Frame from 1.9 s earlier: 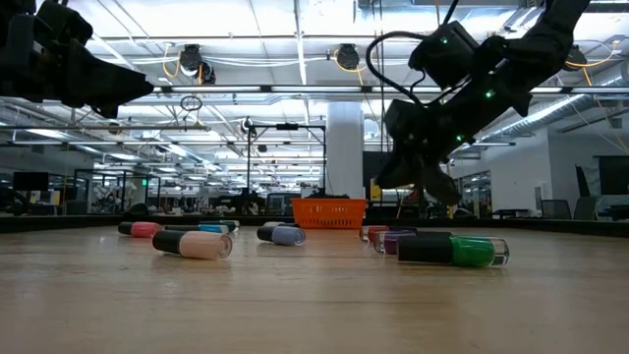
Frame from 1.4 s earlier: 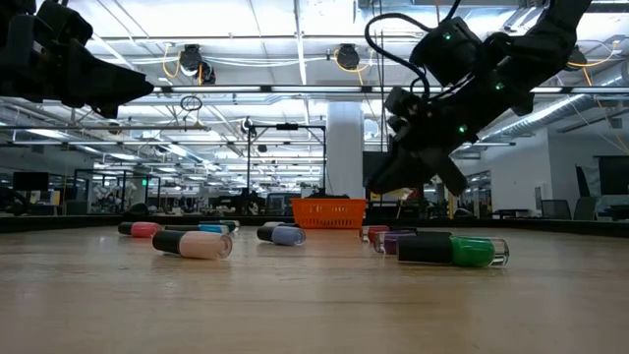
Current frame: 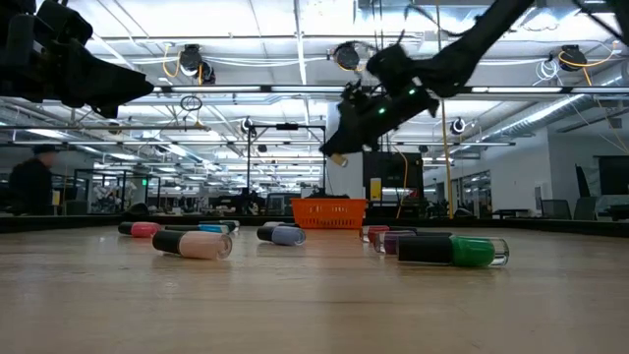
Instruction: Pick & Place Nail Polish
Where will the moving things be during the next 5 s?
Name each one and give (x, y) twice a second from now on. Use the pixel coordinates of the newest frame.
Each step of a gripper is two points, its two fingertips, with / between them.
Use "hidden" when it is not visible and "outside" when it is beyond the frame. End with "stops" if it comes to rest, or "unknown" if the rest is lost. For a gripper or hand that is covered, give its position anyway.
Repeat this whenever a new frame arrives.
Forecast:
red nail polish bottle: (388, 235) (388, 235) (388, 235) (388, 235) (388, 235) (388, 235) (388, 235) (387, 235) (386, 235) (386, 235) (371, 211)
robot's right gripper: (325, 150)/(328, 151) (333, 185)/(335, 186) (332, 185)/(337, 186) (316, 157)/(318, 161) (378, 187)/(372, 194) (406, 208)/(395, 208) (417, 248)/(405, 243) (416, 255)/(409, 251) (417, 256)/(411, 252) (430, 262)/(425, 258) (395, 232)/(392, 231)

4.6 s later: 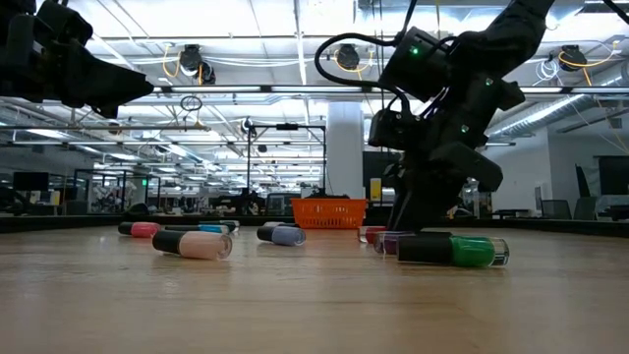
red nail polish bottle: (386, 235) (368, 205) (321, 50) hidden hidden hidden hidden hidden hidden hidden hidden
robot's right gripper: (429, 262)/(425, 259) (377, 211)/(375, 210) (325, 61)/(321, 67) outside outside outside outside outside outside outside outside

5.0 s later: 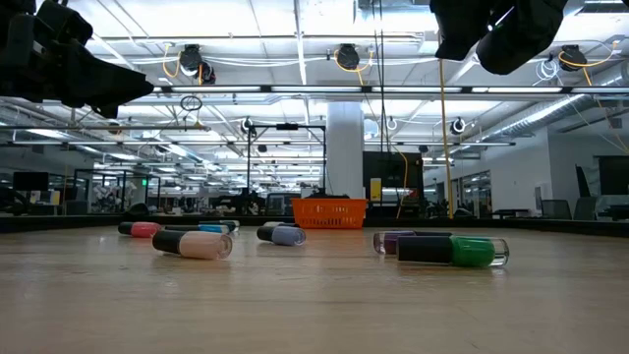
red nail polish bottle: hidden hidden hidden (313, 69) (324, 119) (340, 156) (342, 175) hidden hidden hidden hidden
robot's right gripper: outside outside outside outside (326, 144)/(327, 146) (342, 157)/(344, 158) (343, 163)/(345, 164) (346, 196)/(350, 196) (331, 180)/(337, 181) (335, 111)/(330, 118) (432, 197)/(410, 195)

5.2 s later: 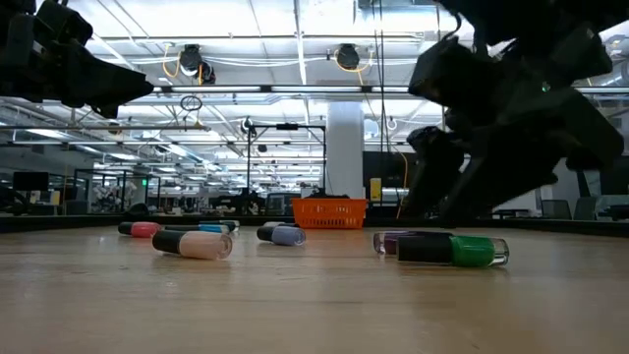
dark purple nail polish bottle: (413, 243) (413, 243) (413, 243) (401, 241) (367, 231) (365, 219) (357, 175) (345, 147) (333, 133) (344, 97) (352, 73)
robot's right gripper: (442, 222)/(413, 214) (438, 241)/(414, 235) (442, 272)/(422, 266) (429, 271)/(414, 264) (383, 248)/(380, 243) (379, 238)/(381, 237) (358, 194)/(356, 203) (333, 118)/(328, 124) (331, 113)/(326, 119) (341, 75)/(334, 81) (389, 19)/(377, 26)

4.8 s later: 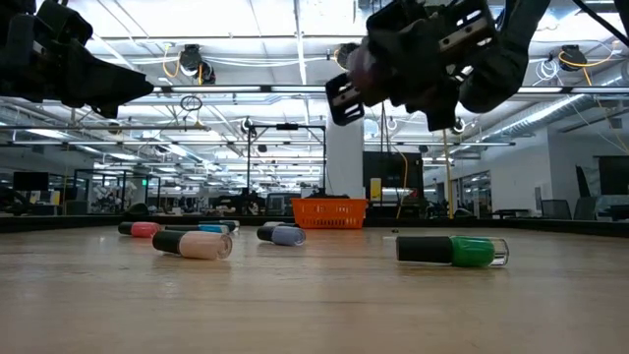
dark purple nail polish bottle: (363, 65) (336, 85) (309, 106) (330, 148) (356, 186) hidden hidden hidden hidden hidden hidden
green nail polish bottle: (453, 251) (453, 251) (453, 251) (453, 251) (453, 251) (453, 251) (453, 251) (494, 258) (535, 264) (543, 265) (543, 265)
robot's right gripper: (361, 44)/(352, 50) (395, 15)/(383, 22) (314, 76)/(310, 81) (346, 163)/(349, 164) (353, 172)/(358, 174) (346, 169)/(352, 172) (312, 142)/(309, 151) (436, 245)/(401, 234) (482, 146)/(443, 170) (549, 202)/(486, 224) (572, 232)/(502, 245)

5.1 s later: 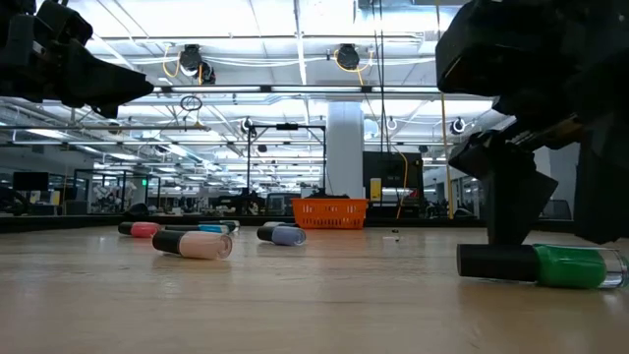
green nail polish bottle: (543, 265) (543, 265) (482, 257) (439, 248) (430, 247) (412, 213) (388, 164) hidden hidden hidden hidden
robot's right gripper: (578, 239)/(507, 249) (623, 273)/(525, 281) (528, 279)/(474, 273) (480, 282)/(444, 267) (469, 279)/(443, 269) (447, 263)/(430, 257) (362, 129)/(358, 134) outside outside outside outside

